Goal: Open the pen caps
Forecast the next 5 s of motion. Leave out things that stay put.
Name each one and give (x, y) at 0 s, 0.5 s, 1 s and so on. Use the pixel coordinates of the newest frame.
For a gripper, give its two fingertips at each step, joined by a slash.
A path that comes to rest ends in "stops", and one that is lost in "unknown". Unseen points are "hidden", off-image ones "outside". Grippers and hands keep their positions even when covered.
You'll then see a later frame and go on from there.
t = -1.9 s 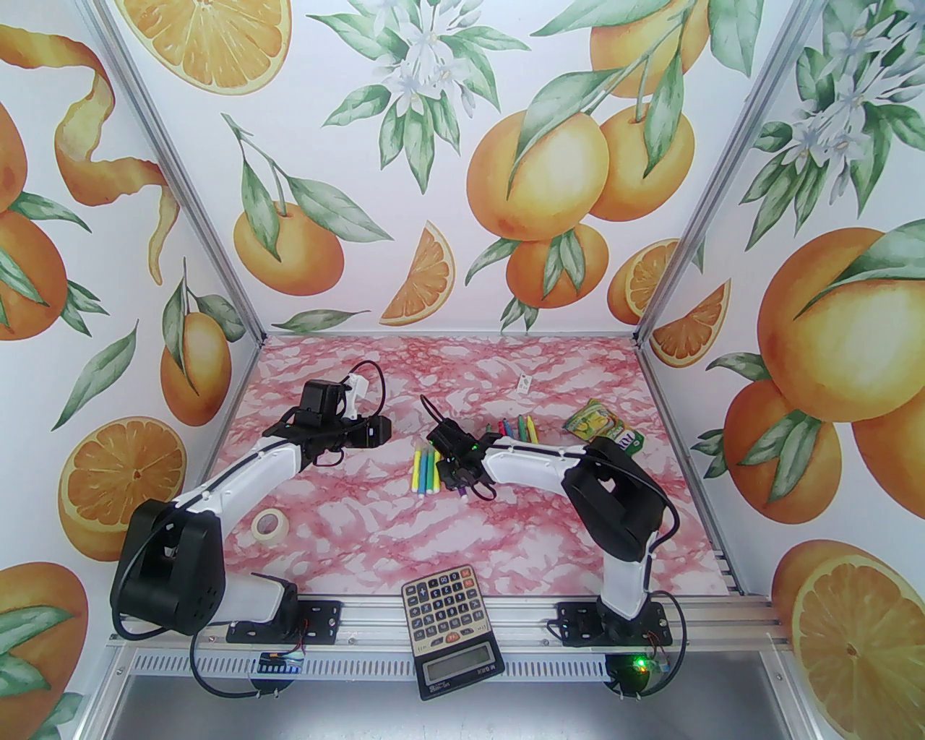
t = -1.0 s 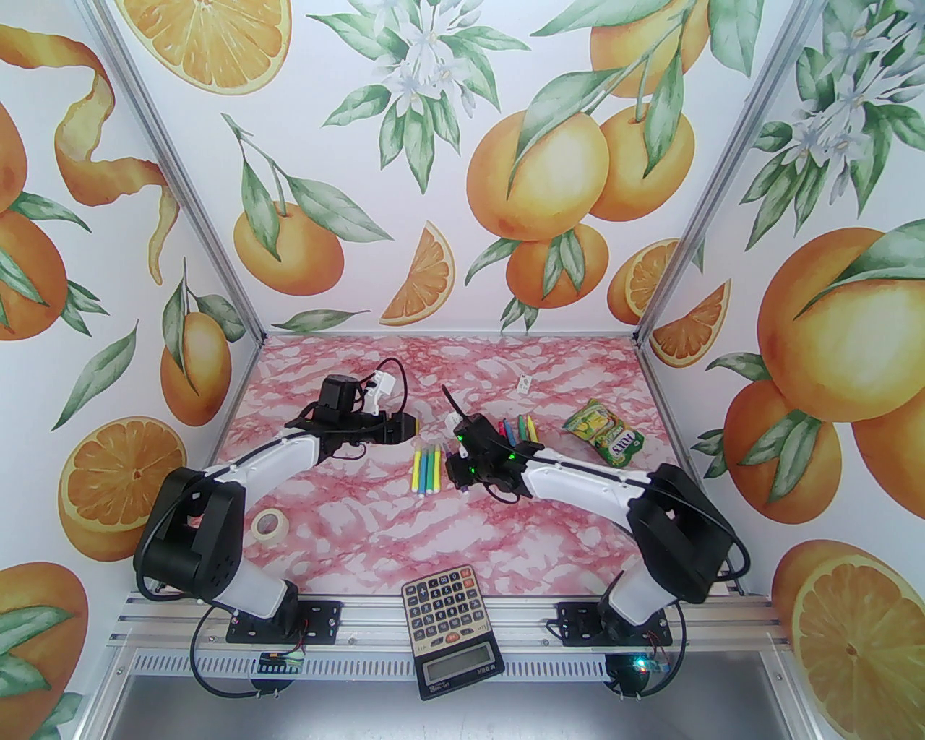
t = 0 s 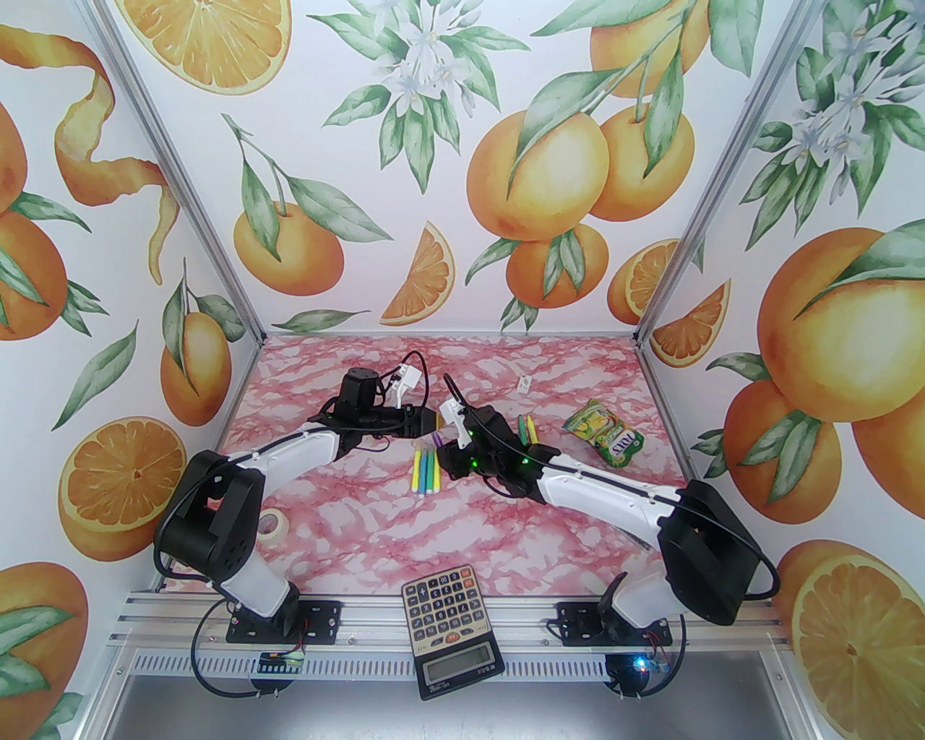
purple highlighter pen: (444, 448) (442, 445) (443, 444) (447, 450) (455, 453) (464, 445) hidden hidden hidden hidden hidden
left gripper: (439, 416)/(439, 428) (440, 417)/(440, 425) (441, 415)/(441, 422) (437, 406)/(437, 414) (421, 396)/(421, 402) (400, 402)/(399, 407) (390, 433)/(387, 436) (383, 440)/(379, 442) (383, 439)/(376, 441) (385, 432)/(378, 437) (384, 426)/(381, 434)
right gripper: (442, 457)/(451, 454) (440, 455)/(449, 452) (440, 454)/(449, 453) (444, 460)/(453, 458) (453, 465)/(462, 462) (463, 458)/(471, 455) (472, 456)/(479, 453) (473, 457)/(481, 455) (468, 460)/(477, 456) (457, 463)/(467, 459) (442, 469)/(453, 466)

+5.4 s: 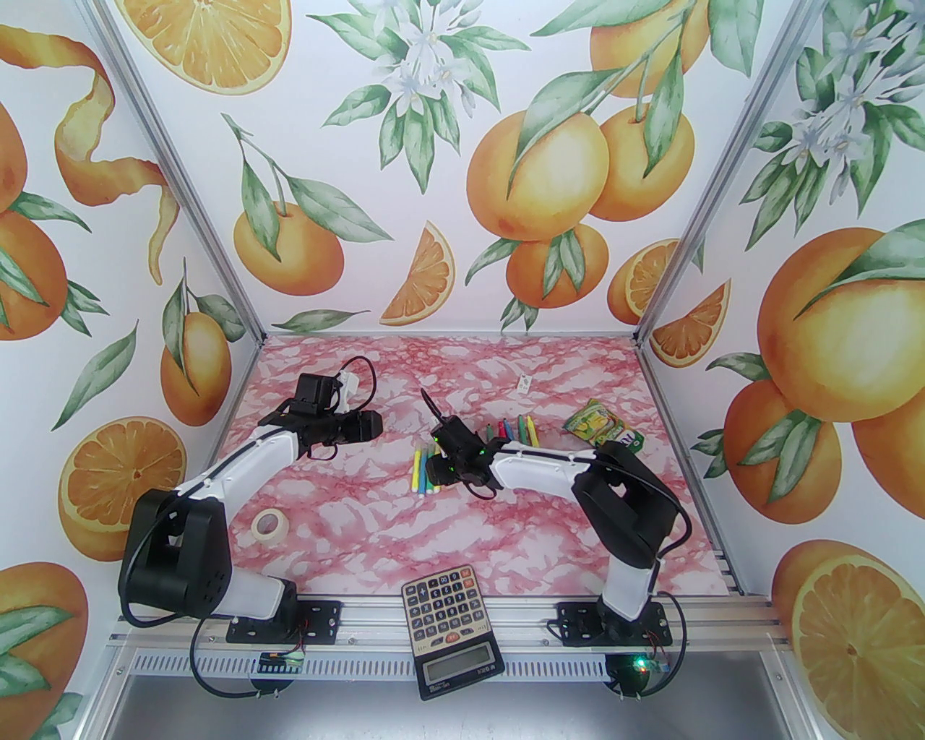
yellow highlighter pen: (437, 468) (437, 468) (442, 468) (446, 466) (447, 459) (441, 447) (434, 441) (432, 440) (434, 439) stops
left gripper: (383, 421)/(383, 432) (384, 421)/(384, 432) (386, 419)/(386, 431) (393, 419)/(393, 431) (410, 415)/(410, 427) (425, 410)/(425, 423) (431, 408)/(431, 420) stops
right gripper: (431, 474)/(442, 471) (432, 476)/(444, 473) (439, 476)/(449, 473) (444, 474)/(452, 471) (444, 467)/(452, 464) (439, 456)/(447, 454) stops

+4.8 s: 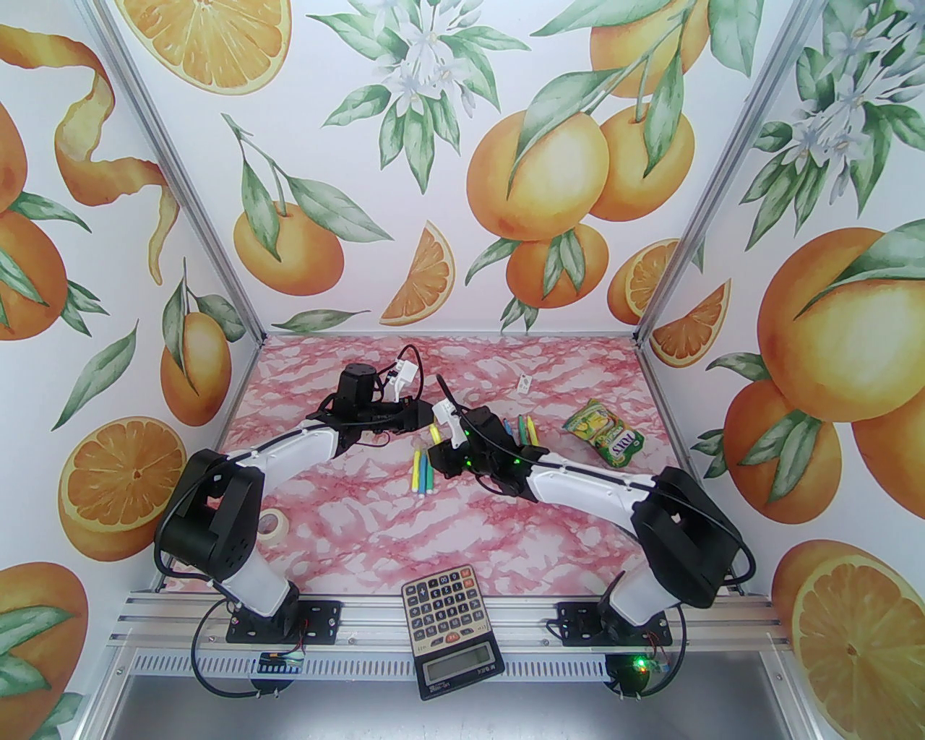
yellow highlighter pen: (439, 441) (440, 443) (441, 445) (452, 461) (461, 455) hidden hidden hidden hidden hidden hidden
left gripper: (437, 410)/(437, 418) (435, 409)/(435, 417) (434, 410)/(434, 417) (410, 387)/(410, 395) (402, 408)/(401, 414) (396, 434)/(393, 436) (393, 444)/(389, 445) (393, 444)/(387, 445) (393, 443)/(385, 445) (397, 431)/(390, 437) (397, 420)/(393, 429)
right gripper: (435, 455)/(444, 452) (438, 454)/(447, 450) (439, 455)/(448, 451) (451, 471)/(460, 467) (457, 466)/(466, 462) (461, 467)/(470, 464) (468, 467)/(476, 464) (470, 467)/(480, 462) (466, 463)/(477, 458) (452, 462)/(463, 457) (438, 464)/(448, 460)

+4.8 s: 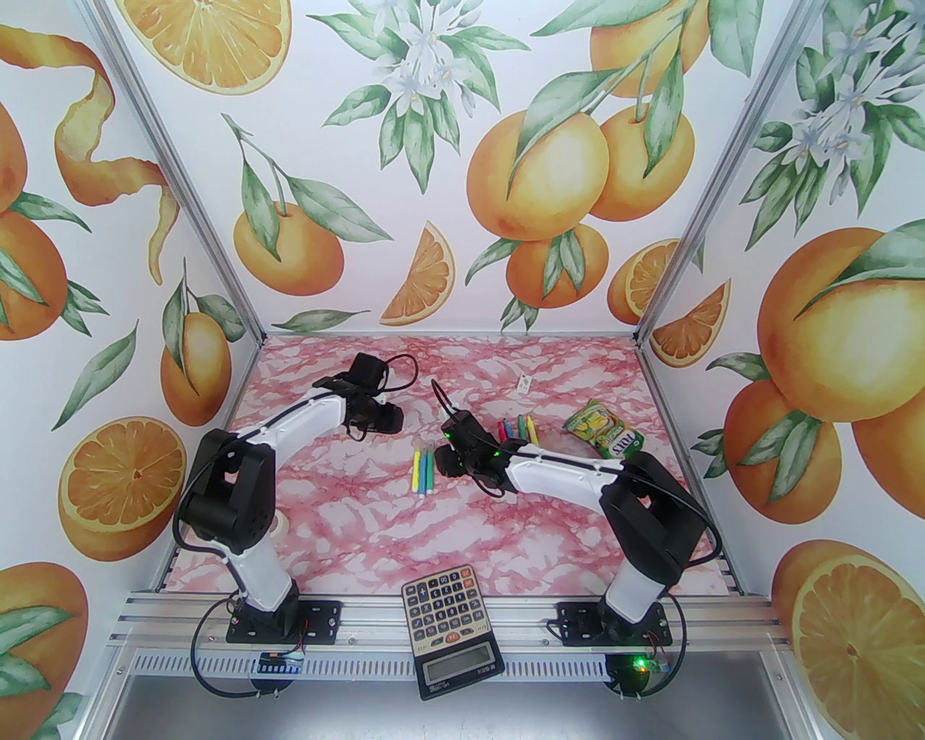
green highlighter pen: (429, 470) (431, 470) (432, 470) (434, 470) (439, 469) (440, 467) (440, 465) (436, 460) (433, 455) stops
left gripper: (400, 421)/(396, 429) (392, 420)/(389, 429) (384, 419)/(382, 429) (376, 418)/(376, 429) (376, 418)/(376, 429) (383, 417)/(383, 429) (396, 417)/(396, 428) (412, 415)/(412, 427) (425, 414)/(425, 427) (432, 416)/(432, 429) (434, 416)/(434, 426)

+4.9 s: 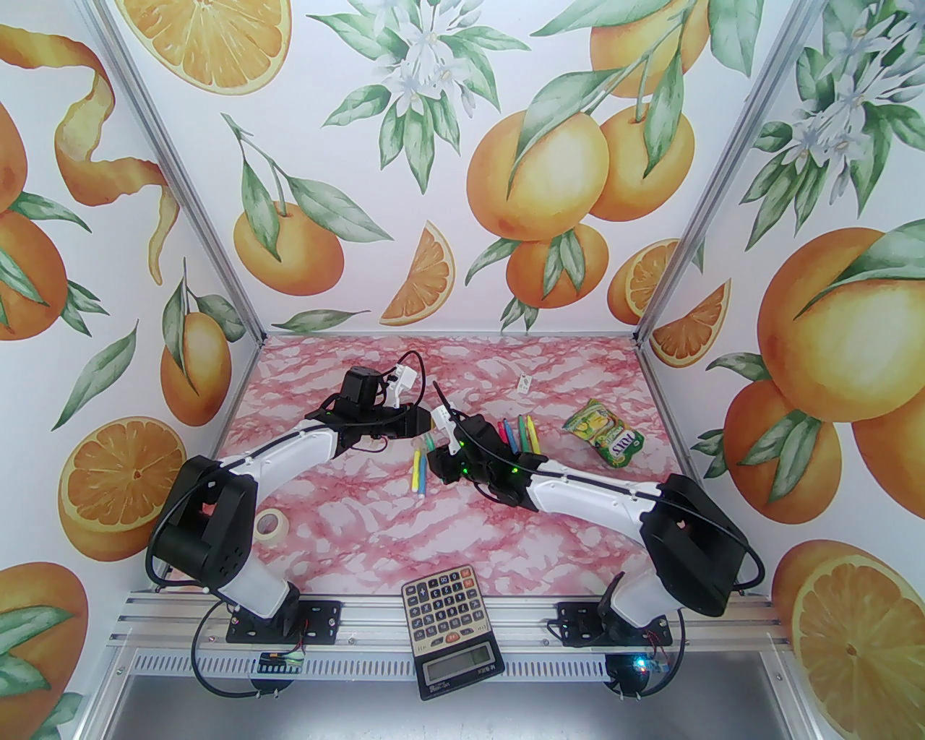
green highlighter pen: (435, 449) (435, 449) (436, 449) (436, 448) (437, 448) (441, 457) (453, 475) (457, 461) hidden hidden hidden
left gripper: (434, 416)/(434, 426) (434, 417)/(434, 425) (432, 415)/(432, 423) (431, 412)/(431, 420) (429, 412)/(429, 419) (420, 405)/(420, 413) (400, 389)/(400, 396) (404, 410)/(403, 417) (406, 431)/(404, 435) (404, 442)/(400, 445) (402, 445)/(397, 447)
right gripper: (434, 460)/(442, 455) (432, 458)/(441, 454) (432, 456)/(441, 452) (432, 453)/(441, 449) (434, 454)/(442, 450) (437, 463)/(446, 458) (449, 479)/(457, 475) (451, 466)/(460, 462) (456, 463)/(464, 459) (460, 466)/(469, 463) (462, 468)/(472, 464)

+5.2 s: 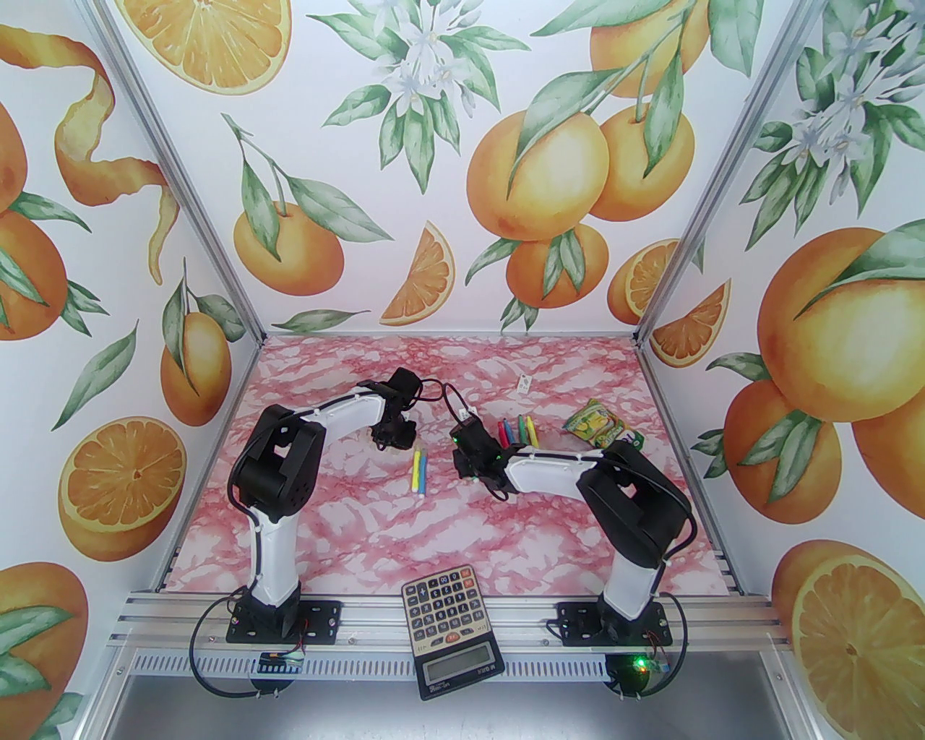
left gripper: (402, 445)/(396, 447) (402, 446)/(394, 448) (405, 436)/(397, 440) (400, 423)/(395, 432) (375, 425)/(374, 437) (364, 431)/(364, 443) (363, 432)/(363, 444) (364, 432)/(364, 444) (364, 432)/(364, 444) (368, 430)/(368, 441) (383, 427)/(383, 439)
right gripper: (462, 468)/(473, 464) (462, 468)/(474, 464) (461, 467)/(473, 463) (451, 466)/(463, 462) (425, 467)/(436, 464) (417, 473)/(428, 470) (421, 475)/(432, 472) (427, 477)/(438, 474) stops

